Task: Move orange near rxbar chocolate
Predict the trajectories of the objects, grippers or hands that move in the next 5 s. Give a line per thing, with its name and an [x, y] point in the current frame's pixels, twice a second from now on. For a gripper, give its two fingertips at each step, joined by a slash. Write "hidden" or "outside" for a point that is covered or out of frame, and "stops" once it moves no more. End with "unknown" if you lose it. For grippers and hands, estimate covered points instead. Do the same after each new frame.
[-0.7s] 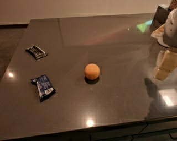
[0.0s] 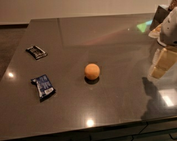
orange: [92, 72] [92, 72] [92, 72] [92, 72] [92, 72] [92, 71] [85, 65] [76, 56] [65, 49] [56, 46] [53, 49]
robot gripper: [152, 80]/[149, 35] [134, 80]/[135, 39] [117, 80]/[121, 43] [102, 81]/[109, 48] [94, 84]/[100, 52] [88, 80]/[92, 62] [80, 72]/[83, 59] [71, 62]/[74, 51] [60, 55]/[63, 45] [51, 52]/[55, 42] [47, 54]/[51, 44]

